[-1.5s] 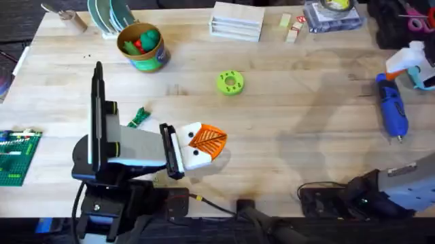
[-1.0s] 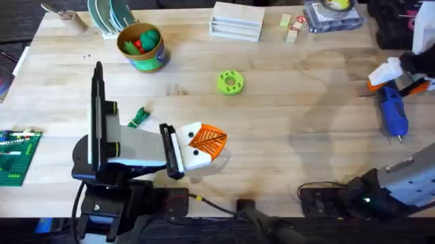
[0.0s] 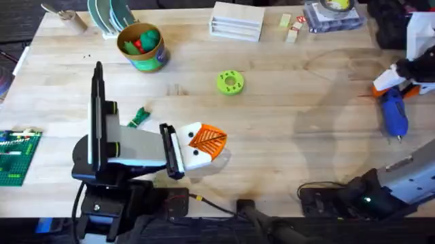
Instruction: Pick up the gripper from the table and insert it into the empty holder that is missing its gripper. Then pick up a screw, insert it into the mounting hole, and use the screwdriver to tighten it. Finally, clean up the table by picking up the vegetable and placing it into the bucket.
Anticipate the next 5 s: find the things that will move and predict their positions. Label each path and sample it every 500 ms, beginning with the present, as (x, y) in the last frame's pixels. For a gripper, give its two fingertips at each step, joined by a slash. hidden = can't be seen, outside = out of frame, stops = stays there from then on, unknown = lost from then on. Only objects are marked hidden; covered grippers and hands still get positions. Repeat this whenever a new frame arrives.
blue electric screwdriver: (392, 106) (390, 106) (389, 105) (400, 72) (407, 39) (367, 34) (315, 37) (268, 41) (241, 54) (213, 67) (191, 78)
right gripper: (374, 95)/(404, 97) (375, 95)/(402, 97) (376, 94)/(400, 98) (389, 59)/(413, 63) (403, 18)/(427, 24) (368, 11)/(389, 12) (319, 12)/(339, 7) (273, 18)/(292, 7) (237, 43)/(256, 28) (201, 68)/(220, 48) (172, 89)/(191, 64)

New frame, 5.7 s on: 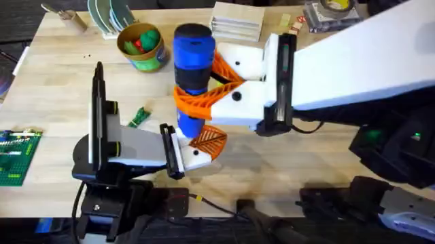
blue electric screwdriver: (192, 81) (221, 46) (270, 47) (285, 57) (291, 67) (296, 77) stops
left gripper: (226, 134)/(227, 137) (226, 134)/(227, 137) (226, 134)/(227, 137) (226, 134)/(227, 137) (226, 134)/(227, 137) (226, 134)/(227, 137) (220, 115)/(235, 159) (200, 98)/(224, 131) (145, 70)/(191, 84) (110, 61)/(170, 70) (117, 80)/(163, 99)
right gripper: (174, 91)/(194, 67) (211, 34)/(236, 14) (258, 46)/(278, 26) (268, 60)/(284, 42) (270, 70)/(282, 53) (271, 79)/(280, 65) (273, 73)/(280, 49) (271, 70)/(277, 45) stops

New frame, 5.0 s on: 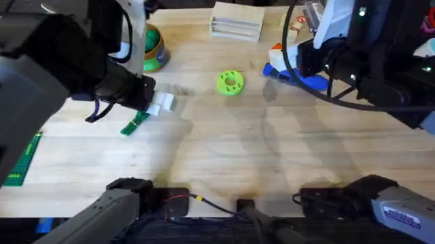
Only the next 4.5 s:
green toy asparagus bundle: (136, 121) (136, 121) (136, 121) (136, 121) (126, 95) (120, 71) (128, 60) (137, 48) (143, 39) (143, 39)
left gripper: (117, 80)/(163, 99) (119, 105)/(152, 119) (124, 110)/(155, 127) (128, 113)/(152, 127) (120, 89)/(136, 97) (113, 67)/(125, 70) (109, 51)/(132, 53) (106, 35)/(139, 36) (100, 21)/(143, 24) (85, 18)/(133, 36)
right gripper: (271, 70)/(277, 45) (271, 70)/(277, 45) (271, 70)/(277, 45) (271, 70)/(277, 45) (269, 71)/(275, 46) (268, 71)/(275, 47) (268, 70)/(274, 46) (268, 70)/(274, 45) (271, 65)/(280, 41) (285, 45)/(313, 24)

